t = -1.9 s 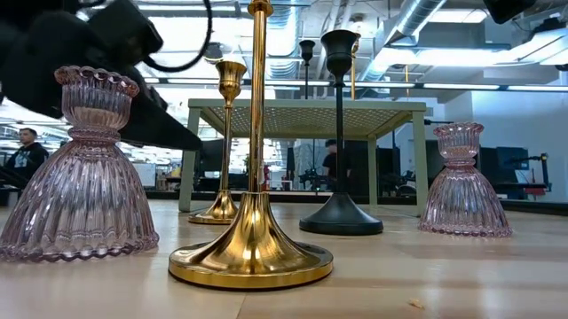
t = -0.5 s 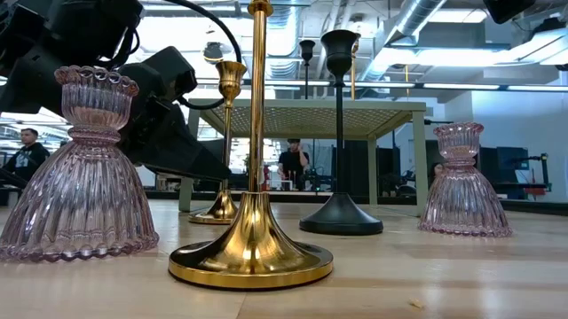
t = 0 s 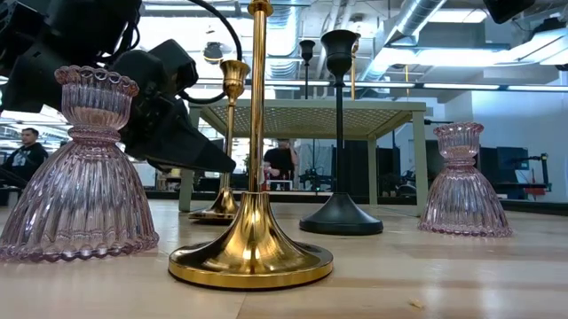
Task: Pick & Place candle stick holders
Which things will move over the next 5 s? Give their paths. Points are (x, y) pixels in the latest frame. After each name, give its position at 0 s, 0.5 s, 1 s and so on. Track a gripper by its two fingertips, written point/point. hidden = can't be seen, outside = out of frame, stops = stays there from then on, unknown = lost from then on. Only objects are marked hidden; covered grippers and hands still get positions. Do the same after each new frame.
short gold candlestick holder: (226, 144) (227, 135) (213, 64) (243, 17) (264, 15) (266, 17) (268, 14) (275, 20) (277, 22) (281, 23) (314, 22)
robot's left gripper: (233, 168)/(233, 168) (233, 158)/(233, 158) (219, 82)/(218, 81) (247, 29)/(247, 28) (266, 34)/(266, 33) (269, 37)/(269, 36) (271, 30)/(271, 30) (280, 40)/(280, 40) (281, 35)/(281, 35) (279, 22)/(280, 19) (252, 18)/(251, 15)
robot's right gripper: outside outside (428, 9)/(428, 9) outside outside outside/(269, 8) outside/(265, 1) outside outside outside outside

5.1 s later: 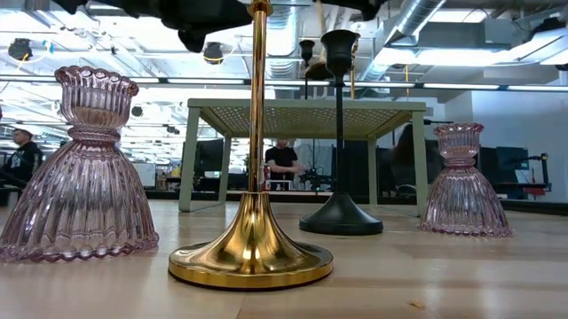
short gold candlestick holder: (322, 21) (357, 26) (362, 56) (367, 70) (367, 70) (371, 68) (376, 66) stops
robot's left gripper: (250, 19)/(249, 15) (247, 12)/(247, 8) (247, 12)/(247, 8) (247, 12)/(247, 8) (247, 12)/(247, 8) (247, 12)/(247, 8) (247, 12)/(247, 8) (237, 29)/(235, 26) (214, 19)/(211, 16) stops
robot's right gripper: outside (347, 7)/(347, 8) (353, 39)/(354, 39) (358, 60)/(359, 60) (358, 61)/(359, 61) (360, 59)/(364, 62) (400, 34)/(400, 40) (448, 17)/(436, 32) (424, 49)/(413, 62) (368, 81)/(362, 91) (322, 110)/(320, 119)

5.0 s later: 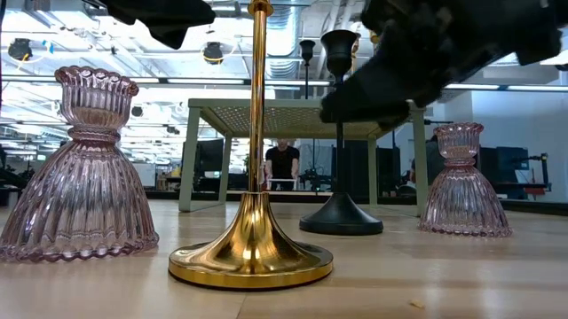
black candlestick holder: (341, 135) (348, 123) (307, 28) (295, 37) (299, 43) (302, 48) (303, 50) (304, 53) stops
robot's right gripper: (322, 110)/(320, 119) (313, 106)/(313, 107) (288, 17)/(288, 17) (285, 24)/(285, 24) (290, 40)/(290, 40) (293, 50)/(293, 50) (291, 51)/(292, 52) (289, 49)/(293, 52) (288, 46)/(294, 50) (297, 59)/(303, 62) (295, 60)/(302, 66)

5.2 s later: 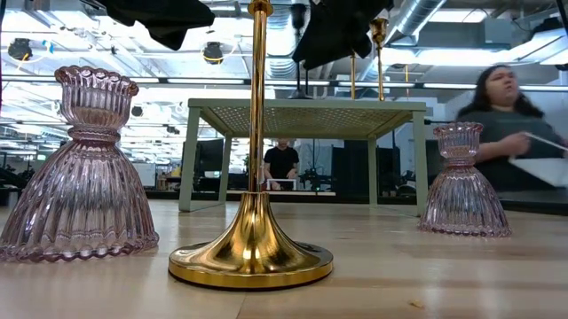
black candlestick holder: (299, 56) (299, 56) (299, 56) (299, 56) (299, 56) (302, 57) (307, 59) (311, 61) stops
robot's left gripper: (211, 19)/(207, 15) (211, 20)/(207, 16) (218, 32)/(216, 29) (265, 83)/(265, 83) (274, 61)/(274, 61) (285, 79)/(285, 79) (293, 90)/(293, 90) (303, 99)/(303, 99) (306, 95)/(306, 95) (309, 90)/(309, 90) (310, 89)/(310, 89)
robot's right gripper: (294, 61)/(304, 68) (302, 63)/(308, 70) (343, 67)/(343, 67) (382, 77)/(382, 77) (410, 96)/(410, 96) (403, 83)/(403, 83) stops

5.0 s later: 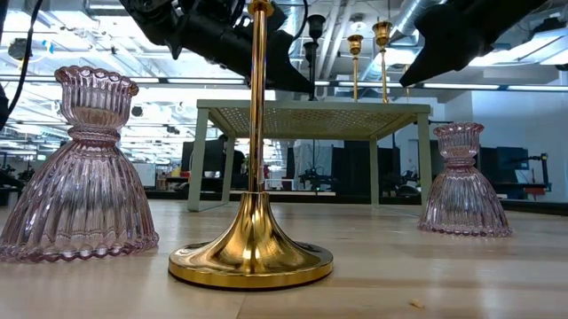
robot's left gripper: (310, 89)/(310, 89) (314, 82)/(314, 82) (308, 66)/(308, 66) (273, 58)/(273, 58) (251, 69)/(251, 69) (229, 72)/(229, 72) (223, 62)/(223, 62) stops
robot's right gripper: (401, 83)/(401, 83) (411, 84)/(411, 84) (418, 73)/(418, 73) (394, 95)/(394, 95) (382, 109)/(382, 109) (372, 89)/(372, 89) (394, 72)/(394, 72) (481, 80)/(481, 80) (516, 148)/(516, 148) (493, 156)/(490, 158) (475, 167)/(461, 175)

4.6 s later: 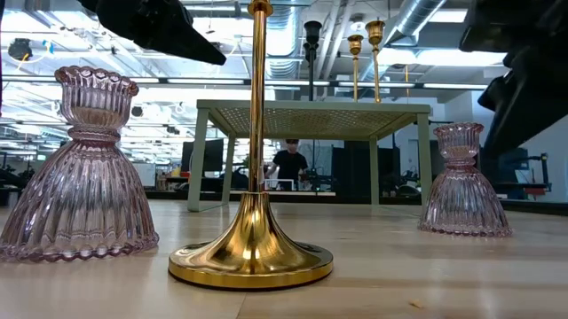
pink glass candle holder: (463, 182) (461, 182) (457, 182) (455, 181) (436, 156) (374, 103) (312, 57) (275, 55) (257, 66) (254, 59) (245, 48)
robot's left gripper: (222, 60)/(222, 60) (222, 60)/(222, 60) (222, 59)/(222, 59) (222, 59)/(222, 59) (223, 59)/(223, 59) (222, 59)/(222, 59) (208, 67)/(208, 67) (204, 53)/(204, 53) (202, 57)/(202, 57) (200, 59)/(200, 59) (199, 61)/(199, 61)
robot's right gripper: (493, 154)/(485, 158) (470, 193)/(456, 195) (447, 150)/(435, 164) (435, 157)/(428, 166) (429, 140)/(422, 150) (359, 81)/(358, 93) (293, 18)/(297, 33) (270, 27)/(276, 40) (248, 43)/(255, 53) (247, 34)/(254, 46) (239, 15)/(246, 31)

